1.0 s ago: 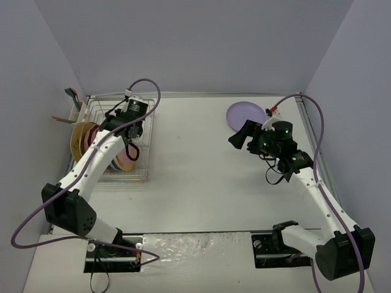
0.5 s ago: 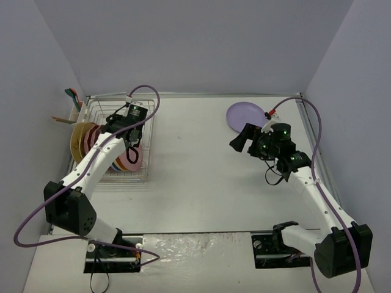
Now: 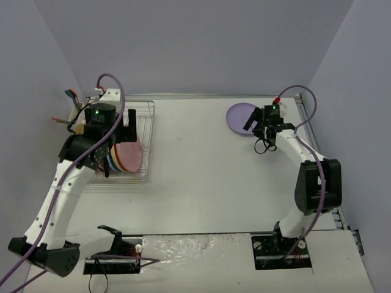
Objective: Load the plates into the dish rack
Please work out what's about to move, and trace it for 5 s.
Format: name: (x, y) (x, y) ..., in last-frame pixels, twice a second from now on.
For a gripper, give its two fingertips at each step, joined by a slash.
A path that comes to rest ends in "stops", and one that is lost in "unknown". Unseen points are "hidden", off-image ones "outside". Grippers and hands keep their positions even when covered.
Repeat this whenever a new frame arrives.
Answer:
purple plate: (246, 118) (245, 117) (238, 119) (219, 132) (195, 135) (188, 139) (175, 139) (142, 136) (132, 142) (135, 147) (137, 147)
robot's left gripper: (103, 128)/(130, 129) (108, 156)/(135, 156) (111, 158)/(137, 157) (135, 151)/(157, 147) (157, 149)/(175, 142) (169, 143)/(173, 141) (159, 142)/(163, 141) (115, 133)/(119, 133) (118, 134)/(121, 135) (120, 140)/(130, 142) (99, 129)/(125, 129)
robot's right gripper: (247, 127)/(265, 137) (252, 118)/(264, 128) (258, 125)/(258, 126) (236, 136)/(237, 137) (215, 136)/(216, 137) (210, 138)/(211, 138) (202, 140)/(220, 140) (221, 138)/(240, 137) (227, 141)/(246, 142) (229, 143)/(249, 144) (236, 141)/(258, 141)

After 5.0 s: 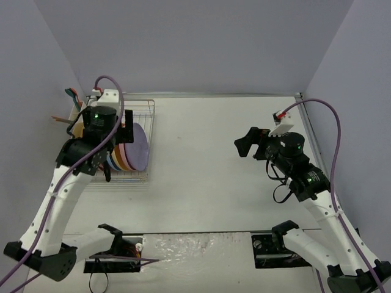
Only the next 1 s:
robot's left gripper: (99, 129)/(125, 129) (64, 163)/(97, 158) (43, 198)/(78, 190)
robot's right gripper: (236, 141)/(258, 141) (277, 134)/(306, 136) (295, 148)/(327, 150)

